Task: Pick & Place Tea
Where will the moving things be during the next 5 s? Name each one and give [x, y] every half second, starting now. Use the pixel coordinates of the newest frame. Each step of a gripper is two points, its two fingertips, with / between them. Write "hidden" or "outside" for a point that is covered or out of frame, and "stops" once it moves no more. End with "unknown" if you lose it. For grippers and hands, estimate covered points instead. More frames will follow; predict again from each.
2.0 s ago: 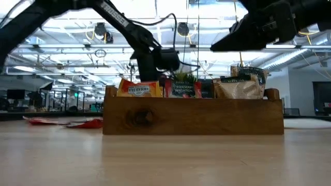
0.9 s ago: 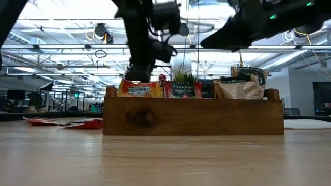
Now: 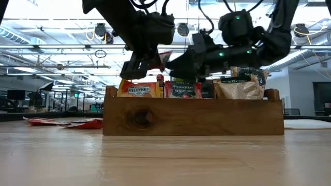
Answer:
red strawberry tea packet: [159, 61] [158, 64] [160, 67] [165, 65] [173, 47] [184, 34] [188, 62] [189, 85] [185, 101] [187, 104] [188, 106]
robot's left gripper: [160, 65]/[160, 65] [155, 67]/[155, 67] [160, 68]/[160, 68] [163, 64]/[163, 65] [147, 40]/[147, 40] [124, 3]/[124, 3] [109, 13]/[109, 13] [110, 15]/[109, 13] [110, 16]/[110, 15] [110, 18]/[109, 17] [110, 21]/[109, 19]
robot's right gripper: [165, 66]/[169, 73] [166, 60]/[169, 67] [167, 61]/[169, 65] [162, 62]/[162, 62] [172, 40]/[172, 40] [173, 8]/[173, 8] [174, 56]/[174, 56] [173, 81]/[173, 81] [168, 93]/[168, 93] [157, 74]/[155, 71] [171, 61]/[170, 61]

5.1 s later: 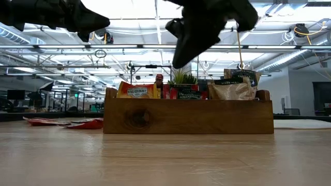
robot's left gripper: [110, 21]/[110, 20] [111, 22]/[110, 20] [111, 23]/[111, 22] [111, 25]/[110, 24] [111, 26]/[110, 24] [106, 78]/[106, 75] [90, 113]/[97, 114] [92, 124]/[91, 121] [85, 122]/[79, 116] [98, 115]/[94, 114] [81, 122]/[81, 122]
robot's right gripper: [175, 68]/[175, 68] [188, 112]/[188, 112] [200, 128]/[200, 128] [191, 121]/[191, 121] [177, 83]/[177, 83] [169, 47]/[169, 47] [170, 39]/[170, 39] [177, 54]/[177, 54] stops

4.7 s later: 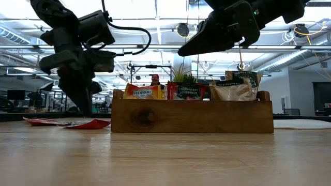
red strawberry tea packet: [46, 121] [46, 121] [46, 121] [45, 121] [44, 121] [44, 121] [44, 121] [41, 121] [38, 120] [35, 120] [35, 120]
red strawberry tea packet: [80, 121] [84, 121] [88, 121] [86, 121] [78, 121] [78, 121] [78, 121] [66, 121] [51, 121] [39, 121] [39, 121]
red and white tea packet: [48, 123] [48, 123] [48, 123] [48, 123] [48, 123] [48, 123] [48, 123] [42, 123] [34, 123] [28, 123] [28, 123]
robot's left gripper: [90, 114]/[90, 114] [87, 119]/[87, 119] [87, 126]/[87, 126] [75, 125]/[75, 125] [90, 102]/[90, 103] [84, 114]/[84, 114] [84, 123]/[84, 123] [81, 129]/[81, 129] [62, 116]/[60, 116] [39, 110]/[31, 115] [36, 112]/[29, 116]

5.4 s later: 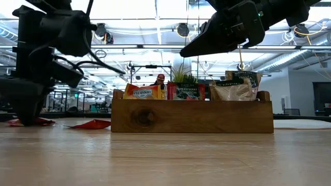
red strawberry tea packet: [188, 103] [188, 103] [188, 103] [188, 103] [188, 103] [188, 103] [188, 103] [187, 104] [187, 106] [186, 108] [185, 110]
red strawberry tea packet: [35, 121] [41, 119] [95, 79] [134, 52] [143, 51] [147, 47] [150, 43] [158, 54] [169, 75] [180, 95] [182, 97]
robot's left gripper: [34, 121]/[25, 128] [32, 127]/[30, 129] [91, 80]/[90, 80] [128, 57]/[128, 58] [135, 60]/[134, 61] [138, 62]/[138, 63] [141, 63]/[140, 66] [133, 71]/[130, 74] [141, 64]/[139, 66] [139, 65]/[138, 67] [136, 67]/[135, 70]
robot's right gripper: [179, 54]/[179, 54] [181, 56]/[181, 56] [171, 48]/[171, 48] [161, 49]/[162, 54] [154, 44]/[154, 52] [146, 46]/[146, 54] [147, 55]/[147, 55] [171, 29]/[171, 29] [182, 79]/[182, 79] [181, 91]/[181, 91] [173, 70]/[174, 68]

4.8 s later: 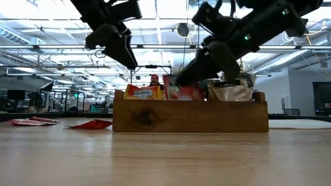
red strawberry tea packet: [181, 93] [184, 103] stops
red strawberry tea packet: [44, 120] [44, 120] [44, 120] [43, 120] [33, 118] [29, 119] [71, 87] [113, 54] [130, 50] [132, 65] [132, 66]
red and white tea packet: [31, 122] [31, 122] [31, 122] [30, 122] [32, 122] [30, 122] [27, 122] [24, 122] stops
robot's left gripper: [138, 66]/[136, 68] [118, 78]/[115, 81] [50, 112]/[48, 116] [45, 114]/[48, 117] [32, 118]/[34, 124] [33, 127]/[33, 130] [57, 115]/[57, 115] [119, 60]/[119, 60] [130, 67]/[130, 67] [125, 73]/[125, 73] [123, 62]/[123, 62]
robot's right gripper: [178, 82]/[178, 80] [173, 54]/[174, 53] [177, 40]/[178, 40] [181, 46]/[182, 46] [187, 56]/[187, 55] [186, 54]/[186, 53] [185, 52]/[185, 52] [162, 42]/[165, 47] [144, 35]/[146, 42] [140, 51]/[143, 58] [142, 55]/[145, 62]

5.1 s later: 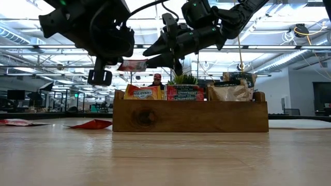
red strawberry tea packet: [132, 66] [131, 64] [135, 61] [138, 57] [144, 55] [174, 64] [189, 73] [188, 92] [187, 94] [176, 93] [175, 96]
curved red tea packet: [90, 125] [90, 125] [90, 125] [90, 125] [90, 125] [90, 125] [90, 125] [90, 125] [86, 125] [79, 125] [78, 125]
wooden tea box: [190, 114] [190, 114] [190, 114] [190, 114] [190, 114] [190, 114] [190, 114] [190, 114] [185, 114] [175, 114] [174, 114]
robot's left gripper: [123, 61]/[123, 61] [121, 59]/[121, 59] [126, 56]/[126, 56] [127, 55]/[127, 55] [128, 49]/[128, 51] [115, 49]/[116, 50] [114, 72]/[115, 73] stops
robot's right gripper: [142, 55]/[145, 62] [144, 57]/[146, 64] [142, 53]/[144, 60] [142, 55]/[142, 56] [147, 48]/[147, 48] [175, 15]/[175, 15] [196, 68]/[196, 68] [196, 90]/[196, 90] [197, 89]/[197, 89] [171, 83]/[170, 83] [151, 41]/[151, 41]

